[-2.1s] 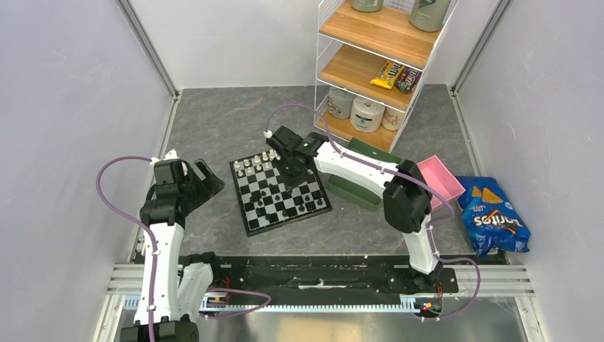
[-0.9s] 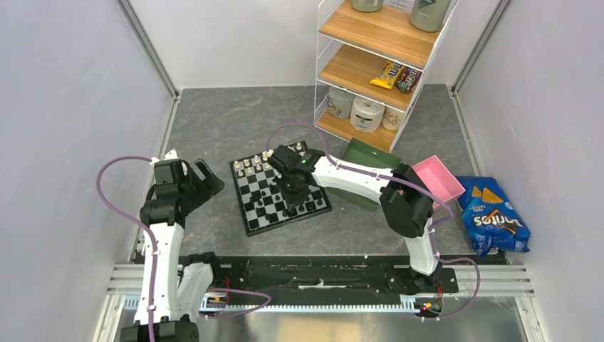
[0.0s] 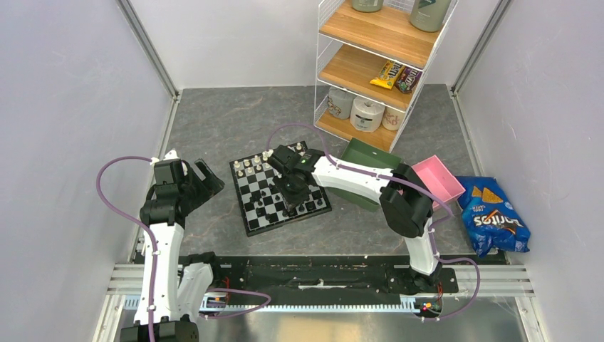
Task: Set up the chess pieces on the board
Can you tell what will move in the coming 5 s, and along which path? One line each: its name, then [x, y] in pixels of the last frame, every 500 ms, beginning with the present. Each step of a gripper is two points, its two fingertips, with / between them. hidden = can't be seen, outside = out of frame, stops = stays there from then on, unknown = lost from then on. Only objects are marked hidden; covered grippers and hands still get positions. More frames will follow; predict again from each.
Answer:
robot's right gripper: [288, 209]/[293, 206] [281, 207]/[287, 204] [280, 212]/[286, 209] [281, 211]/[282, 210] [281, 212]/[282, 211] [271, 203]/[278, 199] [273, 199]/[279, 195] [274, 196]/[278, 193] [277, 196]/[277, 196] [286, 201]/[286, 201] [287, 203]/[289, 202]

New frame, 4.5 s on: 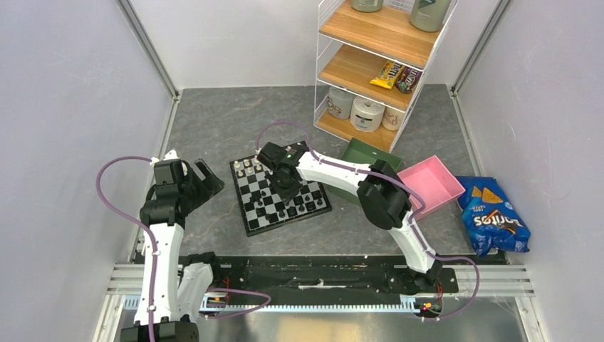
black pawn: hidden hidden hidden hidden [273, 185] [274, 187] [278, 192] [280, 202] stops
robot's right gripper: [286, 201]/[286, 201] [287, 203]/[289, 202] [271, 188]/[279, 184] [270, 186]/[277, 182] [269, 184]/[273, 182] [270, 183]/[270, 183] [281, 193]/[281, 193] [279, 201]/[279, 201] [278, 204]/[278, 204] [276, 205]/[280, 202] [264, 202]/[271, 197]

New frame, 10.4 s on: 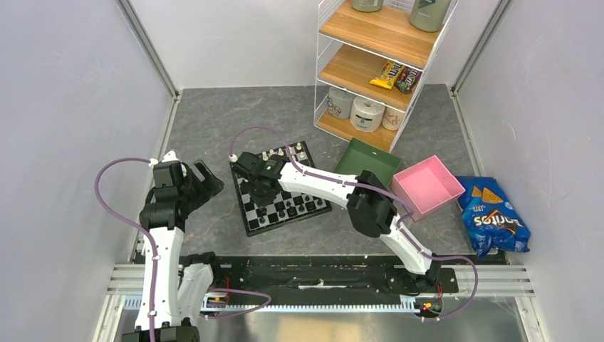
black chess piece: [262, 205] [270, 211] [272, 213] stops
robot's right gripper: [262, 206]/[262, 206] [270, 208]/[271, 208] [271, 212]/[271, 212] [272, 215]/[272, 214] [270, 216]/[272, 214] [263, 212]/[269, 208] [255, 189]/[261, 186] [262, 191]/[269, 188] [261, 193]/[265, 191] stops

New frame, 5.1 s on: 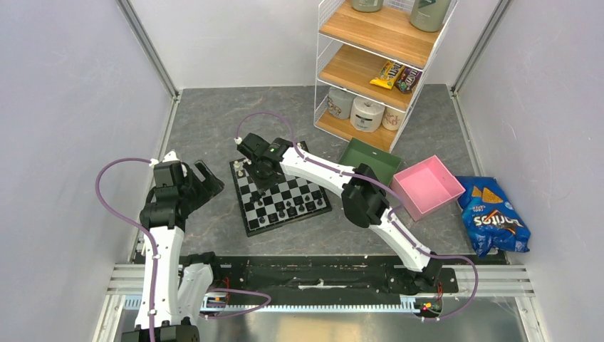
black pawn: [263, 193] [265, 195] [267, 199] [269, 204] stops
robot's right gripper: [260, 192]/[263, 190] [262, 193]/[263, 193] [267, 196]/[267, 196] [269, 203]/[269, 203] [270, 208]/[270, 208] [267, 209]/[270, 206] [256, 200]/[262, 196] [255, 202]/[261, 198] [257, 203]/[261, 200] [259, 202]/[259, 202] [261, 207]/[261, 207]

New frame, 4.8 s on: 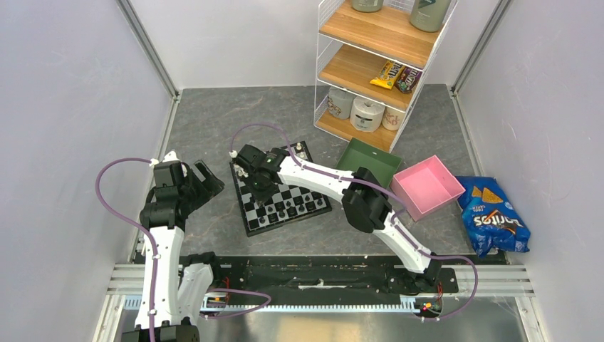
robot's right gripper: [260, 204]/[260, 204] [260, 209]/[261, 209] [260, 210]/[260, 209] [257, 212]/[263, 208] [248, 200]/[254, 195] [246, 197]/[251, 193] [246, 198]/[251, 194] [248, 199]/[252, 196] stops

